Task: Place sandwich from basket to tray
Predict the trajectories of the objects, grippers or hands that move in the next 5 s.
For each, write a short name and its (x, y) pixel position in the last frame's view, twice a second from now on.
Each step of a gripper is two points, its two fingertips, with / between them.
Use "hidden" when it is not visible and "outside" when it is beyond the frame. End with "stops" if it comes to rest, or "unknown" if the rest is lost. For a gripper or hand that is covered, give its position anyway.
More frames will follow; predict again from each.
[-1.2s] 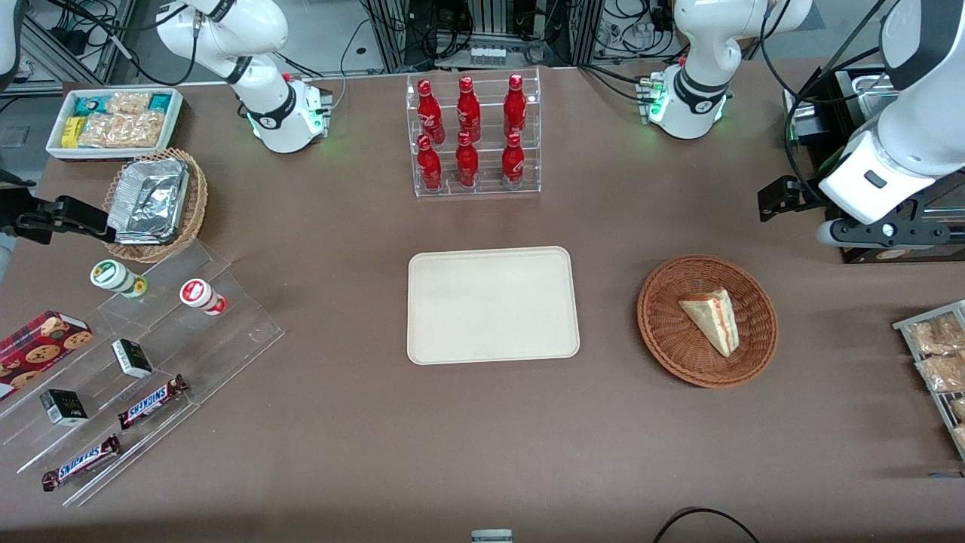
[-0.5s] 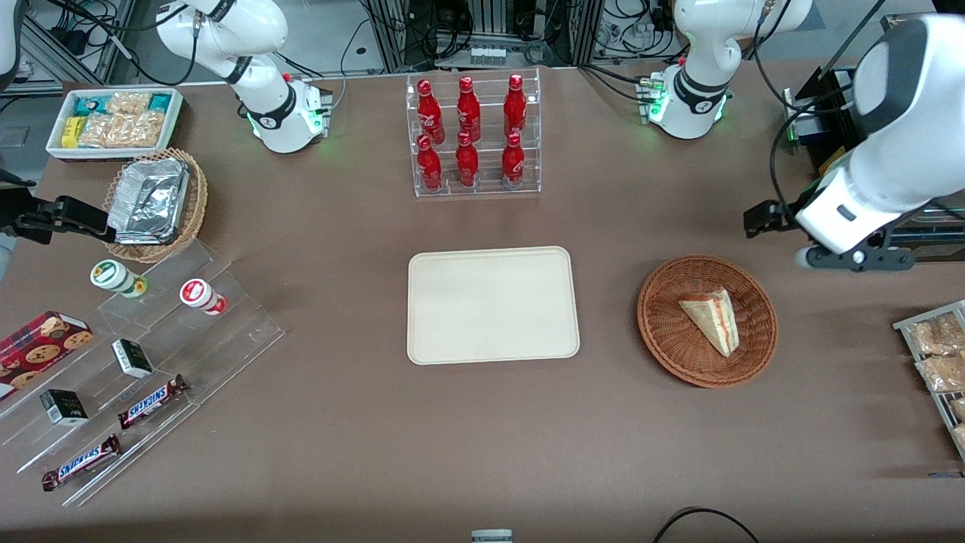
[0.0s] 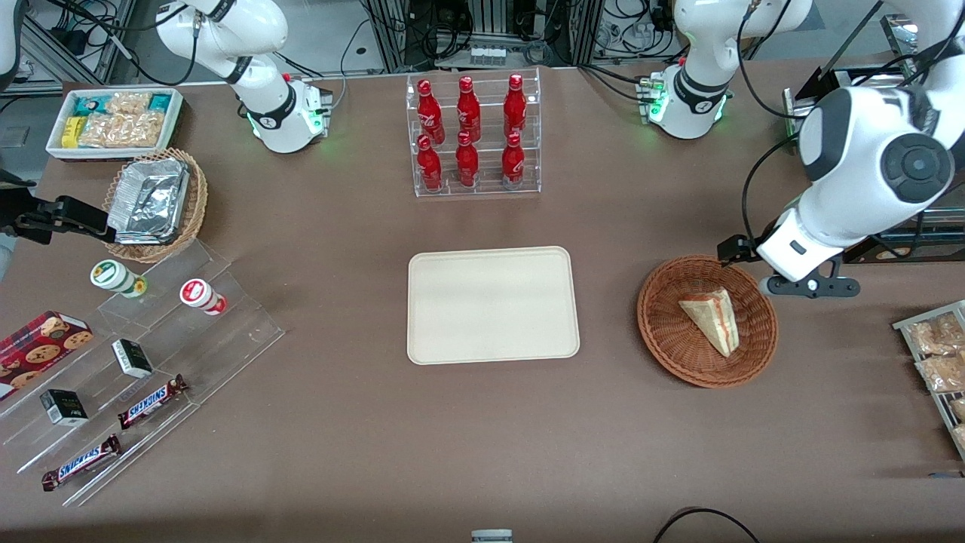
triangular sandwich: (713, 320) (713, 320) (713, 320) (713, 320) (713, 320) (706, 319) (698, 319) (648, 314) (572, 309) (516, 306) (499, 309)
gripper: (725, 263)/(776, 264) (709, 281)/(755, 283) (710, 302)/(750, 292) (710, 317)/(738, 291) (703, 317)/(729, 290) (700, 314)/(720, 295) (704, 305)/(713, 299) (647, 294)/(654, 292) (563, 288)/(570, 286) (502, 283)/(508, 281) (494, 291)/(500, 289)

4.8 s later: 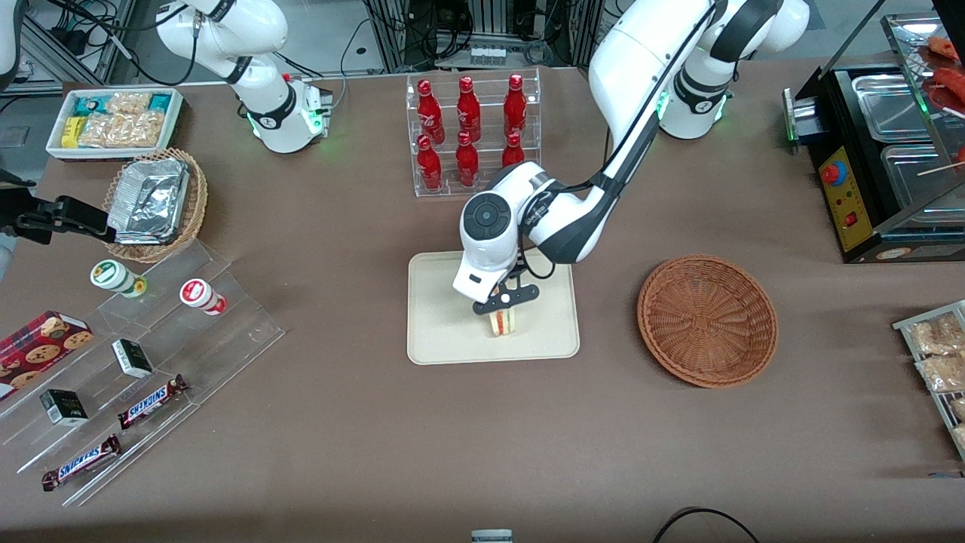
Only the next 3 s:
gripper: (494, 285)/(500, 283) (491, 295)/(497, 292) (477, 298)/(509, 286) (506, 280)/(554, 272) (603, 300)/(654, 288) (684, 276)/(737, 270) (742, 249)/(796, 239)

